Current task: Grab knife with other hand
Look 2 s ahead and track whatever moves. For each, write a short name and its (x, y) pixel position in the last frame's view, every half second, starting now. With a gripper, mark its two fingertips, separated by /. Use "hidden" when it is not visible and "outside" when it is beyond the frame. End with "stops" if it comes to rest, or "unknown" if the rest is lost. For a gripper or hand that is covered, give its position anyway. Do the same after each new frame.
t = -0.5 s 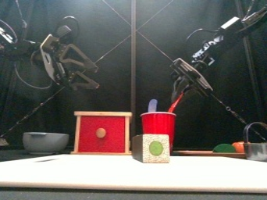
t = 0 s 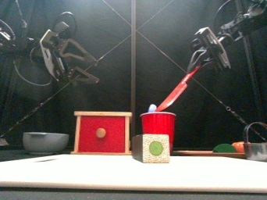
red plastic knife: (178, 90) (164, 70) (158, 68) (152, 66) (146, 63)
left gripper: (97, 63)/(98, 81) (96, 62)/(99, 80) (107, 65)/(108, 78) (118, 69)/(118, 77) (129, 72)/(127, 76)
right gripper: (188, 72)/(191, 73) (182, 50)/(185, 52) (176, 48)/(179, 50) (171, 45)/(174, 47) (166, 43)/(168, 45)

